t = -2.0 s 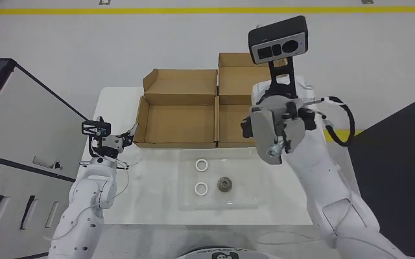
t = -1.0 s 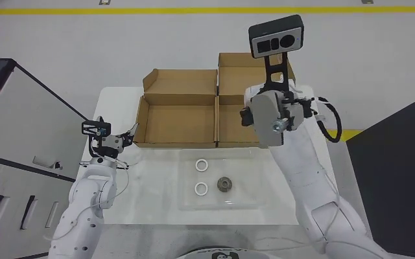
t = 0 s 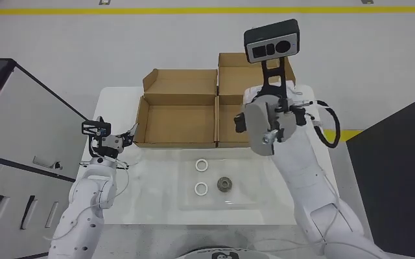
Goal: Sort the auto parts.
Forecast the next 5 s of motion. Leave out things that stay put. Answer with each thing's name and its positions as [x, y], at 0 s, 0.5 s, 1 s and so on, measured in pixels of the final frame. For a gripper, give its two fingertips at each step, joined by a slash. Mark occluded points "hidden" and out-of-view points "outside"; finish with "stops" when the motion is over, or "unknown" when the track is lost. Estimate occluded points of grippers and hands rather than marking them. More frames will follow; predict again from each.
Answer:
small silver bolt: [270, 137] [288, 139] [270, 130] [252, 122] [238, 113] [239, 102] [240, 91] [250, 98] [254, 109] [255, 116] [254, 120]
robot's right gripper: [272, 136]/[270, 136] [290, 137]/[289, 137] [279, 141]/[277, 141] [279, 141]/[277, 141] [238, 106]/[237, 107] [238, 87]/[238, 87] [238, 95]/[238, 95] [247, 100]/[247, 101] [253, 111]/[254, 112] [254, 118]/[255, 118] [253, 122]/[254, 122]

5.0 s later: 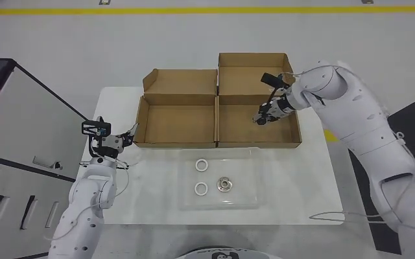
small silver bolt: [254, 120] [249, 124] [245, 122] [244, 124] [244, 125] stops
robot's right gripper: [253, 122]/[254, 122] [248, 125]/[248, 125] [244, 123]/[244, 123] [244, 123]/[244, 124] [242, 127]/[243, 127] [244, 127]/[244, 127] [239, 126]/[251, 131] [237, 120]/[256, 128] [230, 109]/[256, 121] [241, 102]/[253, 117] [296, 98]/[280, 117]

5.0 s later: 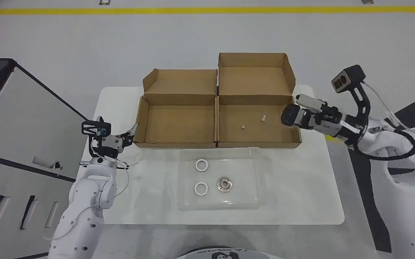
robot's left gripper: [97, 120]/[138, 126] [97, 120]/[138, 126] [97, 120]/[138, 126] [118, 107]/[161, 125] [160, 104]/[189, 137] [184, 112]/[205, 149] [189, 114]/[206, 153] [207, 130]/[217, 170] [212, 144]/[218, 185] [216, 150]/[217, 191] [221, 157]/[219, 197]
robot's right gripper: [296, 98]/[280, 117] [332, 103]/[296, 121] stops

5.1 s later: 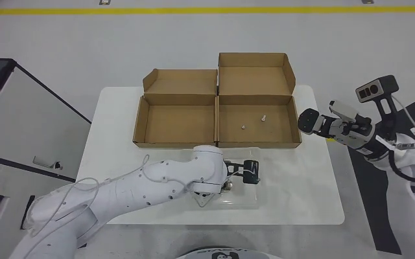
robot's left gripper: [222, 159]/[220, 195] [223, 169]/[221, 191] [225, 174]/[223, 194] [226, 175]/[224, 194] [225, 176]/[224, 194] [224, 175]/[223, 193] [224, 176]/[223, 191] [223, 176]/[222, 191] [223, 179]/[222, 187] [224, 177]/[224, 184] [227, 169]/[227, 177]

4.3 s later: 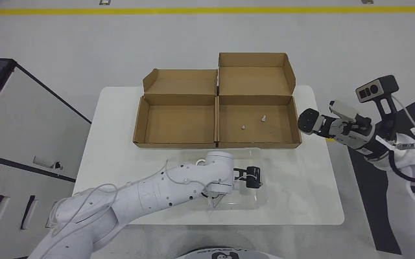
round metal flange: hidden hidden hidden [221, 160] [218, 151] [211, 145] [195, 145] [177, 148] [158, 151] [150, 152] [149, 153]
robot's left gripper: [223, 180]/[222, 187] [226, 172]/[226, 179] [227, 163]/[227, 171] [219, 155]/[220, 164] [218, 145]/[220, 154] [207, 136]/[209, 147] [192, 133]/[194, 147] [173, 133]/[175, 148] [149, 137]/[151, 154] [143, 141]/[145, 159] [143, 141]/[145, 159]

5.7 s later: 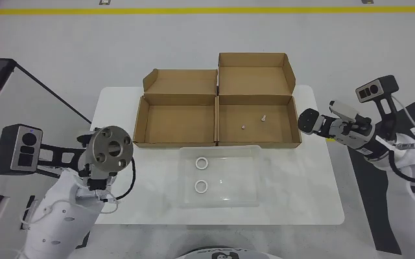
round metal flange: [112, 149] [120, 148] [128, 146] [114, 138] [94, 125] [128, 135] [130, 137] [120, 135] [120, 130] [160, 111] [200, 91]
robot's left gripper: [102, 134]/[101, 156] [75, 128]/[71, 151] [117, 131]/[118, 152] [104, 127]/[104, 147] [81, 112]/[77, 130] [123, 123]/[124, 142] [105, 122]/[104, 141] [104, 122]/[103, 141] [104, 122]/[103, 141] [127, 102]/[129, 117] [193, 86]/[199, 96]

